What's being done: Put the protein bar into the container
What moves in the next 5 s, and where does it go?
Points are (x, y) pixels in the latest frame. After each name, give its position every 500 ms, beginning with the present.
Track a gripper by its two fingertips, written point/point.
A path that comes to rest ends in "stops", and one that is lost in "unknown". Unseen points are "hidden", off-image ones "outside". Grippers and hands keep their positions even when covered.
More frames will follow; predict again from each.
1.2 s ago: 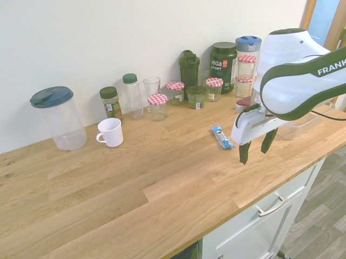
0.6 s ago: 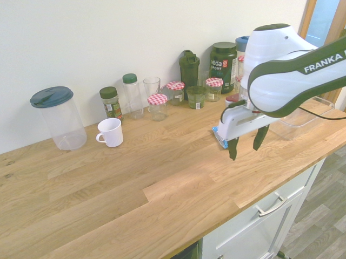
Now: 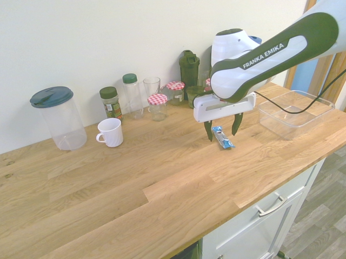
blue wrapped protein bar: (223, 137) (223, 137) (223, 137) (222, 138) (221, 138) (232, 125) (277, 103) (297, 107) (296, 110) (291, 110) (290, 112)
robot gripper: (211, 141)/(234, 135) (211, 140)/(233, 135) (212, 142)/(233, 136) (214, 142)/(228, 138) (217, 142)/(224, 139) (229, 130)/(234, 127) (273, 107)/(280, 105) (293, 111)/(300, 110) (292, 114)/(299, 113) (287, 114)/(294, 113) (287, 117)/(293, 115)

